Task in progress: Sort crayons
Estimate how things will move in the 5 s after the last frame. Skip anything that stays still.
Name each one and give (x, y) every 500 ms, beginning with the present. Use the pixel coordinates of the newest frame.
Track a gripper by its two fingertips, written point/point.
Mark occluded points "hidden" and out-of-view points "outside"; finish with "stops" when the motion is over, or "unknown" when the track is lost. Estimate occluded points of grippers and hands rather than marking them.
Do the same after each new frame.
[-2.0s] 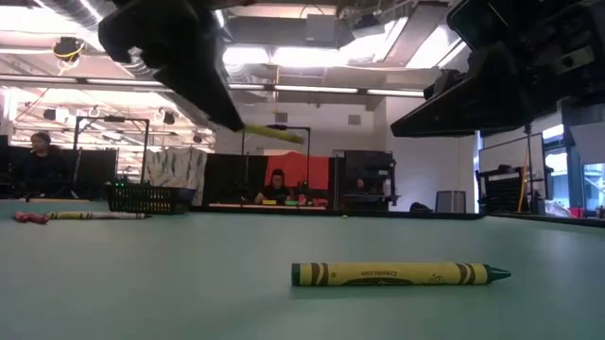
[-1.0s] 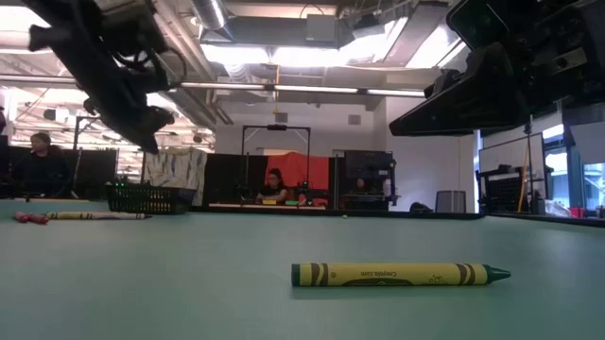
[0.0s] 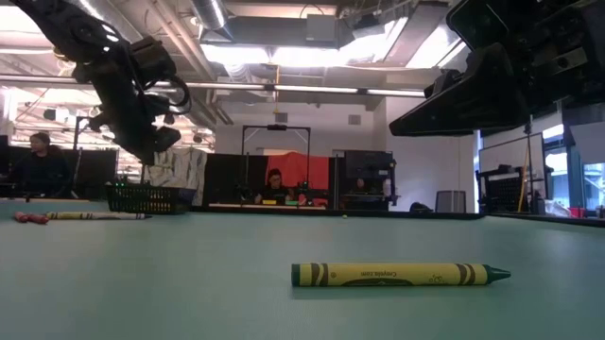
green crayon: (399, 274) (399, 274) (399, 274) (399, 274) (399, 274) (399, 274) (405, 276) (396, 253) (332, 159) (241, 96) (200, 130)
robot's left gripper: (150, 162)/(151, 162) (161, 164)/(169, 165) (218, 143)/(220, 140) (233, 120)/(233, 114) (272, 139)/(269, 129) (347, 136)/(344, 115) (370, 263)/(371, 266) (348, 288)/(348, 289) (303, 133)/(302, 133) (228, 96)/(228, 96) (177, 149)/(178, 150)
robot's right gripper: (402, 126)/(392, 131) (403, 127)/(393, 131) (403, 127)/(393, 131) (402, 126)/(393, 131) (436, 125)/(420, 131) (441, 123)/(424, 129) (441, 123)/(424, 129) (439, 117)/(422, 124) stops

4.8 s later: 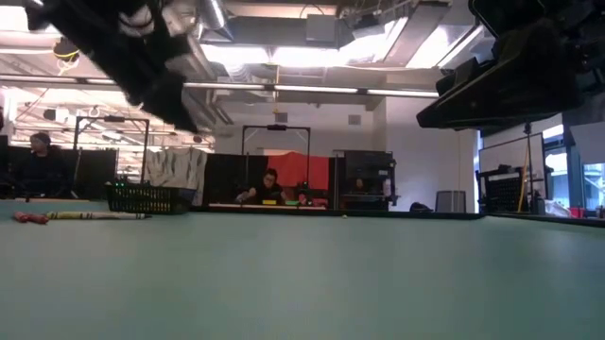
robot's left gripper: (195, 130)/(196, 130) (157, 162)/(158, 163) (147, 165)/(151, 166) (186, 163)/(193, 164) (221, 131)/(218, 121) (262, 113)/(251, 94) (414, 76)/(425, 31) outside outside outside outside
robot's right gripper: (438, 114)/(421, 121) (435, 116)/(419, 122) (432, 117)/(417, 123) (432, 117)/(417, 123) (431, 115)/(416, 121) (430, 110)/(415, 117) (439, 113)/(422, 122) (467, 147)/(449, 158) (464, 142)/(448, 156) (462, 143)/(446, 156) (451, 144)/(438, 155)

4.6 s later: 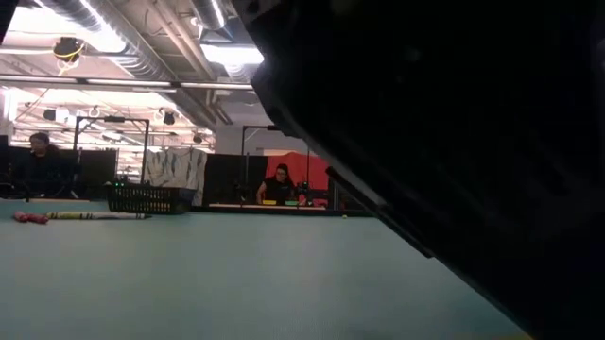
green crayon: hidden (406, 314) (251, 3) (218, 19) (177, 82) (165, 135) (169, 154) hidden hidden hidden hidden
robot's left gripper: outside (502, 310)/(507, 313) (291, 15)/(290, 13) (249, 29)/(248, 29) (198, 89)/(198, 89) (179, 142)/(179, 143) (183, 159)/(183, 159) (169, 159)/(172, 163) (137, 172)/(139, 173) (112, 193)/(112, 194) (96, 210)/(95, 212)
robot's right gripper: (458, 144)/(443, 156) (451, 144)/(438, 155) (440, 132)/(428, 144) (417, 122)/(410, 132) (389, 130)/(387, 133) (370, 174)/(370, 172) (368, 184)/(367, 182) (368, 185)/(368, 183) (366, 182)/(366, 180) stops

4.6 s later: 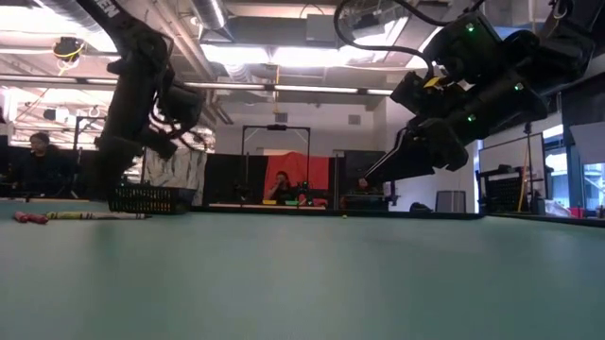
light green crayon: hidden hidden hidden hidden (118, 187) (150, 170) hidden hidden hidden hidden hidden
robot's left gripper: (105, 198)/(105, 200) (95, 211)/(94, 213) (103, 214)/(103, 215) (103, 213)/(103, 213) (128, 186)/(128, 186) (177, 161)/(177, 161) (169, 161)/(170, 162) (161, 160)/(162, 163) (138, 170)/(137, 170) (109, 193)/(108, 194) (92, 212)/(90, 215)

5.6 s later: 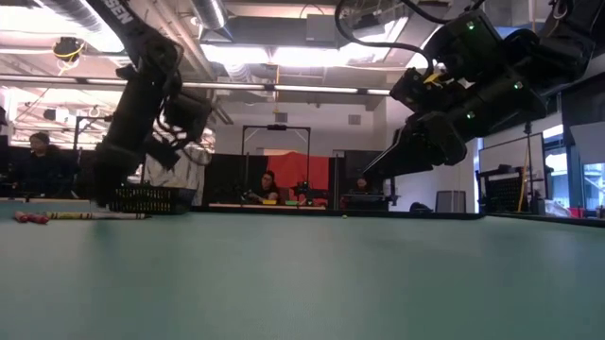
pale-wrapped crayon: hidden hidden hidden hidden (148, 168) (163, 171) hidden hidden hidden hidden hidden
robot's left gripper: (102, 203)/(100, 205) (94, 206)/(93, 208) (91, 210)/(90, 213) (86, 216)/(85, 216) (147, 169)/(147, 169) (174, 160)/(174, 160) (164, 167)/(166, 169) (177, 150)/(178, 151) (133, 169)/(133, 170) (104, 195)/(104, 198) (93, 207)/(91, 211)

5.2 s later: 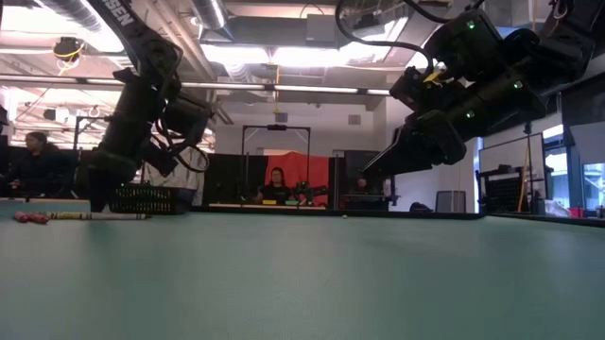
red crayon: hidden hidden hidden hidden (230, 132) (317, 112) (352, 113) (355, 118) (455, 68) hidden hidden
robot's left gripper: (97, 209)/(95, 212) (89, 214)/(89, 217) (88, 216)/(88, 216) (133, 172)/(133, 173) (241, 112)/(241, 112) (330, 99)/(330, 98) (349, 92)/(350, 92) (348, 96)/(351, 92) (345, 107)/(349, 102) (342, 111)/(346, 106) (342, 111)/(346, 106)
robot's right gripper: (363, 176)/(363, 175) (363, 176)/(363, 175) (363, 176)/(363, 175) (363, 176)/(363, 175) (354, 153)/(352, 157) (340, 123)/(338, 132) (341, 114)/(337, 119) (343, 124)/(342, 124) (431, 100)/(430, 101) outside outside

